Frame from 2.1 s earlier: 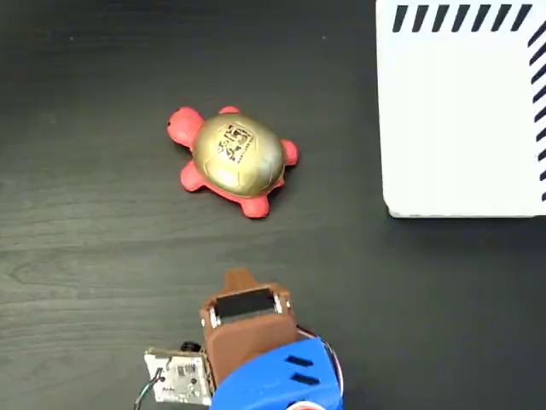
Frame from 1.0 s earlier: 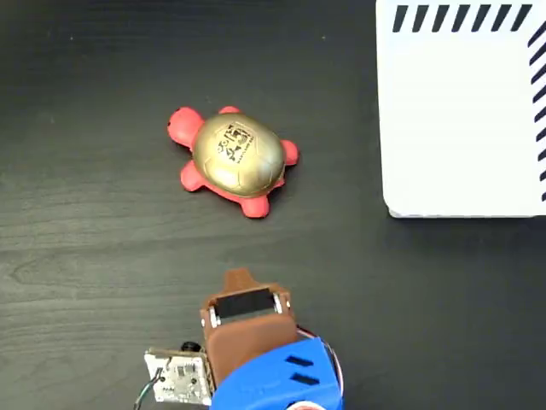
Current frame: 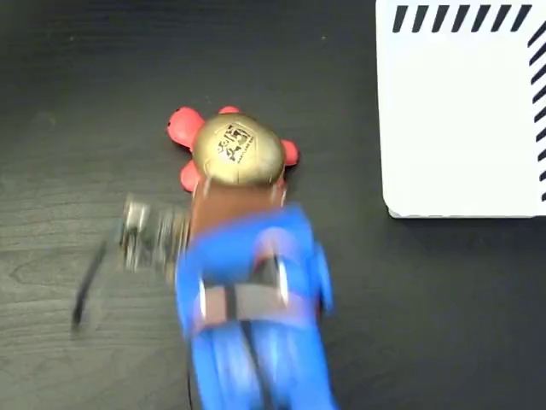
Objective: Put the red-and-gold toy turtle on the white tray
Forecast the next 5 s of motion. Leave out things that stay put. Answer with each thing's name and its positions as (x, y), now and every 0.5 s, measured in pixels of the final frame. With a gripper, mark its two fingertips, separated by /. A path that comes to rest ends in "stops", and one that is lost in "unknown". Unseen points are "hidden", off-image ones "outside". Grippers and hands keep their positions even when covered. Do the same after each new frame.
red-and-gold toy turtle: (235, 158) (235, 158) (235, 158) (235, 158) (235, 158) (233, 159) (230, 162) (231, 160) (231, 154) (330, 110) (442, 87)
gripper: (229, 205)/(239, 198) (218, 183)/(242, 151) (213, 182)/(250, 124) (214, 185)/(253, 114) (215, 187)/(253, 114) (214, 187)/(249, 119) (212, 186)/(242, 131) (214, 184)/(243, 130) (214, 179)/(244, 123) (308, 134)/(348, 83) (415, 106)/(466, 65)

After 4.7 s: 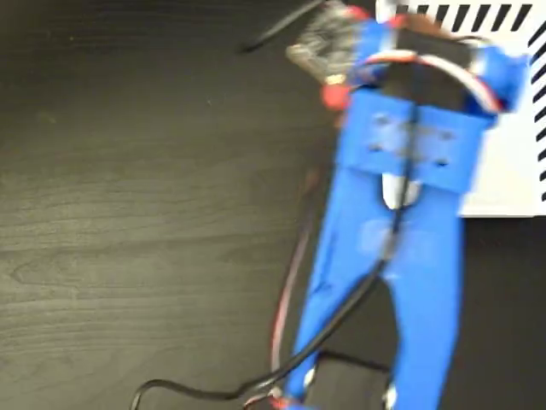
red-and-gold toy turtle: (393, 84) (478, 90) (474, 102) (469, 107) (464, 103) (460, 100) stops
gripper: (369, 106)/(415, 58) (450, 108)/(505, 71) (446, 119)/(500, 82) (442, 123)/(496, 86) (441, 123)/(505, 79) (440, 123)/(513, 74) (440, 120)/(514, 71) (400, 68)/(460, 33) (324, 136)/(359, 117) (240, 236)/(249, 234) (241, 264)/(248, 263)

